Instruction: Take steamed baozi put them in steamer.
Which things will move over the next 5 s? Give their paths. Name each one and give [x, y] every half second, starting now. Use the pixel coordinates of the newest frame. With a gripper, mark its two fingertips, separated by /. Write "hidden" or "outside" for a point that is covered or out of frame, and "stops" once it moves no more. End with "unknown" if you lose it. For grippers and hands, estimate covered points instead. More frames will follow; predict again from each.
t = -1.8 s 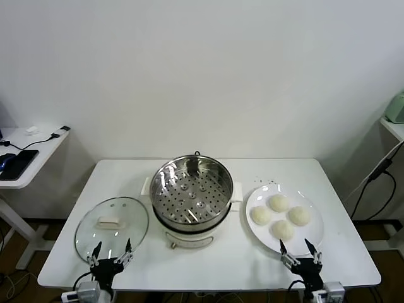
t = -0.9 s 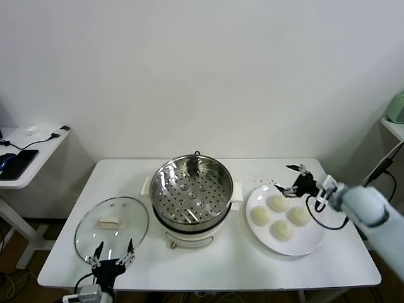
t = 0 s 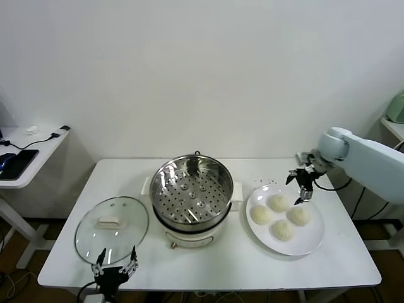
white baozi: [278, 203] [278, 203] [278, 203] [258, 176] [237, 150] [200, 170] [195, 176] stops
robot's right gripper: [287, 187]/[294, 207] [282, 192]/[287, 211] [280, 196]/[283, 212] [277, 177]/[281, 192] [221, 146]/[235, 161] [192, 166]/[211, 173] [188, 173]/[206, 178] [185, 173]/[206, 179] [210, 148]/[232, 159] [267, 172]/[280, 193] [270, 199]/[276, 221]

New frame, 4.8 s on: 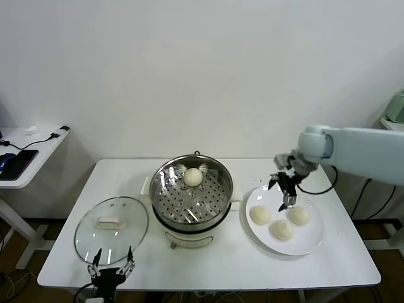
white baozi: [261, 215] [261, 215] [261, 215] [256, 198] [250, 181] [239, 170] [201, 180] [171, 188] [170, 192] stops
robot's right gripper: [271, 194]/[279, 216] [268, 202]/[271, 223] [263, 204]/[266, 225] [262, 204]/[264, 220] [266, 188]/[270, 204] [227, 155]/[230, 173] [184, 170]/[185, 187] [175, 182]/[176, 199] [177, 177]/[177, 199] [235, 156]/[240, 178] [286, 193]/[292, 216]

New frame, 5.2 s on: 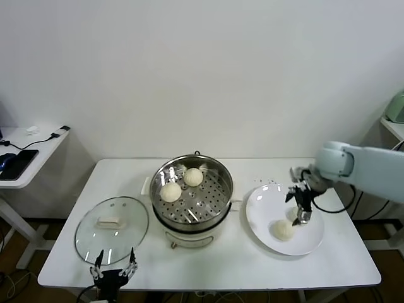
white baozi: [283, 230] [283, 230] [283, 230] [283, 222] [269, 192] [238, 168] [217, 187] [196, 205] [188, 213] stops
robot's right gripper: [289, 206]/[295, 229] [289, 218]/[292, 241] [284, 220]/[287, 243] [285, 221]/[287, 239] [274, 178]/[281, 196] [209, 165]/[228, 179] [185, 202]/[207, 208] [180, 213]/[201, 218] [178, 203]/[204, 210] [227, 158]/[248, 175] [297, 177]/[309, 199]

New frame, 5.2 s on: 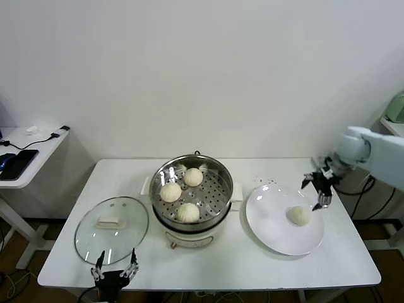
white baozi: [299, 215] [299, 215] [299, 215] [298, 206] [267, 179] [239, 185] [210, 190] [211, 194] stops
robot's left gripper: [103, 252]/[132, 249] [104, 253]/[132, 250] [103, 253]/[132, 250] [104, 253]/[133, 250] [105, 252]/[134, 249] [104, 251]/[132, 248] [104, 250]/[133, 248] [105, 252]/[134, 249] [102, 249]/[131, 246] [106, 237]/[134, 235] [105, 227]/[134, 225]
robot's right gripper: [304, 191]/[314, 213] [305, 205]/[311, 226] [300, 208]/[305, 228] [298, 200]/[301, 216] [256, 156]/[259, 174] [212, 165]/[214, 184] [214, 183]/[216, 200] [213, 184]/[215, 205] [210, 165]/[210, 187] [229, 117]/[218, 137] [282, 120]/[262, 133]

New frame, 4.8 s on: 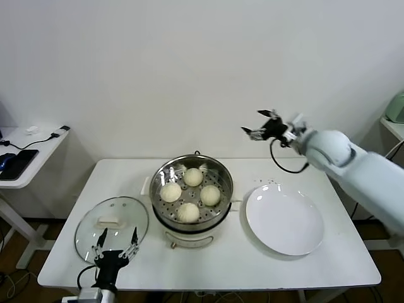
glass lid with white handle: [112, 230] [112, 230] [112, 230] [112, 230] [112, 230] [111, 230] [110, 230] [105, 225] [91, 214] [103, 197] [142, 188]
robot's left gripper: [106, 231]/[134, 229] [103, 223]/[132, 222] [89, 220]/[121, 221] [84, 216]/[107, 225] [96, 217]/[107, 229] [97, 212]/[106, 224] [102, 212]/[106, 219] [101, 215]/[101, 216] [83, 204]/[84, 205] [82, 178]/[83, 180] [128, 168]/[129, 170]
robot's right gripper: [262, 114]/[245, 129] [303, 141]/[281, 148] [307, 191]/[285, 192] [303, 219]/[281, 218] [302, 221]/[280, 219] [303, 221]/[280, 219] [302, 221]/[279, 219] [300, 220]/[278, 218] [303, 221]/[279, 219] [305, 223]/[280, 222] [302, 226]/[277, 226]

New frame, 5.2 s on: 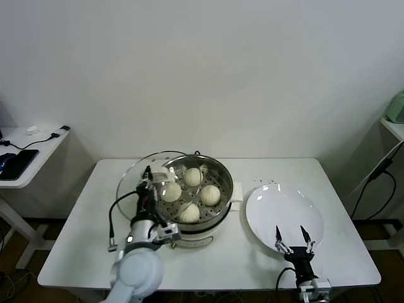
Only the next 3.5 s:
glass lid with white handle: [160, 187] [182, 187] [191, 188] stops
robot's left gripper: [144, 168]/[145, 169] [175, 166]/[176, 167] [182, 168]/[182, 170] [184, 171]/[184, 172] [186, 167]/[190, 178] [164, 165]/[181, 182] [107, 185]/[136, 191] [101, 211]/[127, 212]
robot's right gripper: [303, 228]/[278, 227] [308, 231]/[283, 230] [311, 234]/[286, 231] [311, 233]/[286, 231] [308, 232]/[284, 230] [305, 229]/[280, 228] [308, 227]/[283, 226] [309, 230]/[284, 228]

